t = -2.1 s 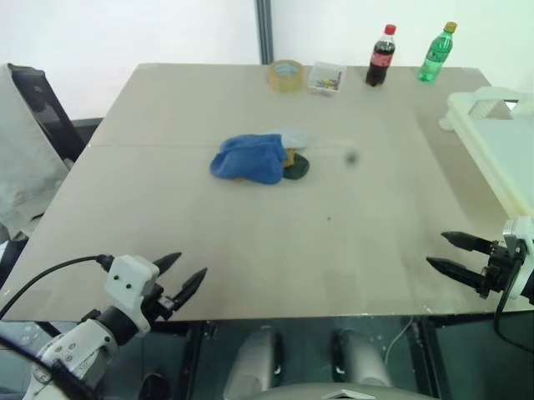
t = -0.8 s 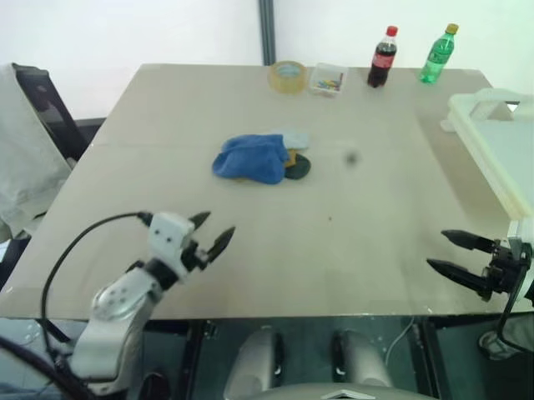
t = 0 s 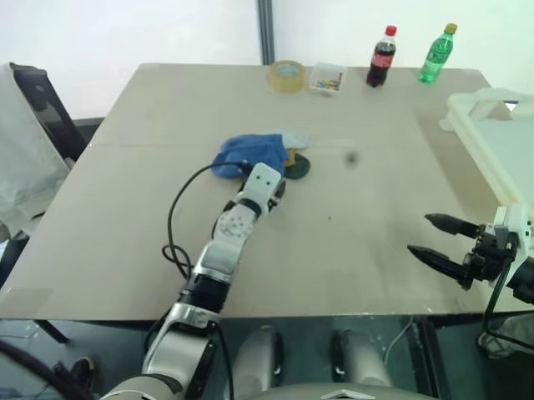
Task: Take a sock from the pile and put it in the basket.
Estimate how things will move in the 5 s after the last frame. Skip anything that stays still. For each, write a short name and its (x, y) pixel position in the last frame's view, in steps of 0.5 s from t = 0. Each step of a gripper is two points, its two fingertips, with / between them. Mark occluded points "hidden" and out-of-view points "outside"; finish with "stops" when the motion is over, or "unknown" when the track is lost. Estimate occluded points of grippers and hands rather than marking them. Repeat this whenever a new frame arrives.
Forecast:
blue sock: (248, 166) (246, 166) (286, 199) (295, 209) (296, 209) (293, 208) (305, 216) (336, 230) (343, 235) (329, 237) (329, 237)
left gripper: (264, 169)/(285, 179) (269, 173)/(273, 175) (297, 219)/(307, 227) (304, 212)/(325, 229) (256, 166)/(273, 174) (264, 185)/(273, 192) (276, 203)/(278, 206) (298, 221)/(303, 225) (296, 225)/(313, 233) (264, 196)/(281, 209) (265, 164)/(283, 172)
right gripper: (407, 246)/(425, 216) (405, 246)/(422, 216) (396, 245)/(415, 216) (381, 242)/(401, 216) (320, 236)/(342, 216) (324, 226)/(328, 222) (339, 230)/(342, 227) (376, 238)/(380, 233) (382, 237)/(389, 228) (385, 240)/(393, 226) (376, 224)/(385, 208)

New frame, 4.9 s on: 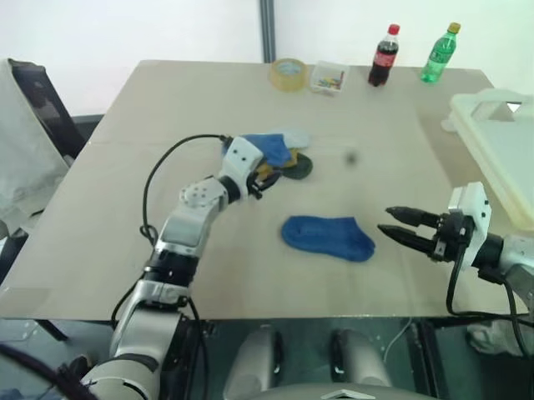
blue sock: (255, 148) (256, 148) (257, 147) (264, 146) (293, 157) (307, 169) (321, 180) stops
left gripper: (263, 165)/(281, 173) (271, 159)/(288, 169) (280, 152)/(292, 160) (292, 145)/(297, 147) (317, 157)/(324, 160) (319, 157)/(336, 161) (320, 157)/(348, 162) (252, 151)/(270, 157) (255, 167)/(275, 173) (259, 167)/(278, 173) (264, 167)/(283, 173)
right gripper: (377, 226)/(385, 209) (373, 219)/(383, 203) (372, 213)/(382, 198) (371, 213)/(381, 198) (367, 213)/(377, 197) (363, 210)/(373, 197) (358, 208)/(368, 196) (352, 211)/(378, 197) (341, 202)/(367, 192) (339, 197)/(364, 190) (350, 199)/(355, 196)

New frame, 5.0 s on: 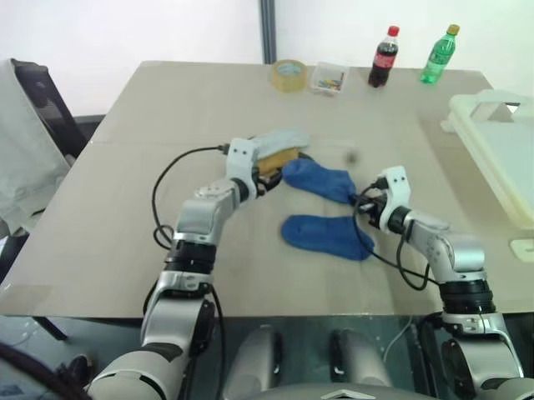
blue sock: (320, 180) (320, 179) (325, 188) (324, 188) (321, 188) (318, 187) (312, 202) (326, 217) (328, 228) stops
mustard yellow sock: (268, 161) (272, 160) (258, 157) stops
dark green sock: (292, 164) (297, 162) (283, 165) stops
left gripper: (264, 167)/(283, 173) (271, 169)/(288, 176) (286, 166)/(299, 173) (287, 187)/(304, 198) (290, 189)/(300, 197) (290, 190)/(295, 195) (276, 212)/(279, 216) (293, 222)/(295, 226) (290, 226)/(293, 230) (290, 233)/(292, 237) (290, 234)/(293, 239)
right gripper: (350, 199)/(355, 196) (350, 199)/(354, 196) (359, 200)/(362, 197) (358, 199)/(361, 196) (354, 198)/(357, 195) (349, 197)/(352, 194) (350, 206)/(353, 202) (360, 223)/(363, 220) (366, 242)/(369, 238) (367, 258)/(374, 249) (345, 228)/(369, 209)

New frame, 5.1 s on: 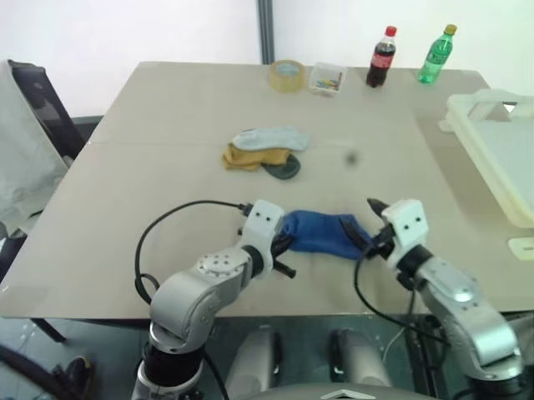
blue sock: (329, 237) (325, 236) (320, 234) (324, 233) (328, 233) (340, 232) (352, 231) (356, 234) stops
blue sock: (328, 233) (325, 233) (320, 232) (324, 231) (328, 230) (337, 228) (349, 227) (354, 230) (357, 235) stops
left gripper: (290, 234)/(293, 239) (293, 238)/(317, 252) (275, 228)/(300, 242) (289, 218)/(290, 223) (329, 236)/(330, 240) (323, 217)/(324, 221) (337, 210)/(339, 213) (345, 208)/(346, 211) (350, 205)/(349, 209) (354, 212)/(353, 216) (329, 227)/(329, 231)
right gripper: (340, 219)/(367, 198) (321, 225)/(348, 208) (315, 222)/(344, 208) (320, 219)/(346, 205) (322, 219)/(349, 203) (327, 217)/(355, 202) (335, 220)/(362, 203) (352, 221)/(381, 205) (373, 222)/(405, 206) (386, 225)/(420, 209) (351, 235)/(380, 217)

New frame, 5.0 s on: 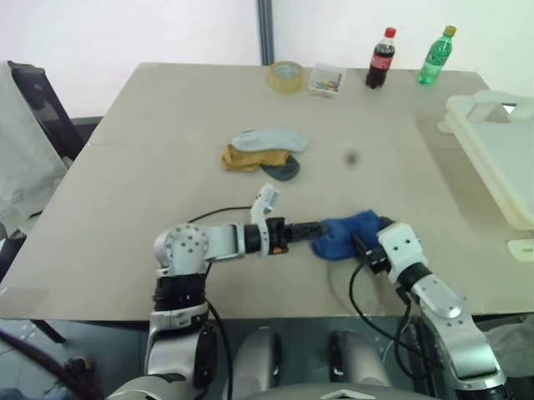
blue sock: (355, 238) (358, 237) (369, 236) (374, 239) (376, 240) (376, 240) (371, 237) (367, 226) (397, 200) (467, 157) (524, 133)
blue sock: (355, 235) (357, 234) (368, 233) (373, 236) (376, 238) (376, 238) (371, 234) (367, 223) (397, 198) (467, 155) (523, 130)
left gripper: (329, 227)/(329, 231) (351, 244)/(351, 248) (370, 213)/(370, 217) (388, 214)/(388, 217) (395, 215)/(394, 218) (396, 215)/(395, 218) (392, 214)/(392, 217) (378, 208)/(381, 215) (348, 185)/(368, 212) (357, 171)/(379, 208) (358, 159)/(380, 195)
right gripper: (351, 235)/(380, 217) (351, 234)/(380, 216) (352, 236)/(380, 215) (366, 243)/(391, 219) (372, 243)/(401, 221) (371, 236)/(398, 228) (369, 236)/(388, 233) (368, 228)/(373, 226) (400, 203)/(405, 201) outside outside

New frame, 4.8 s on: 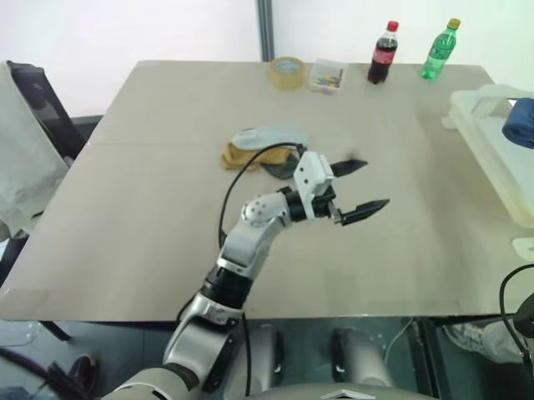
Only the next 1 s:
blue sock: (526, 125) (520, 144) (515, 163)
blue sock: (526, 123) (519, 141) (513, 160)
left gripper: (368, 162)/(390, 200) (344, 155)/(367, 188) (320, 147)/(344, 177)

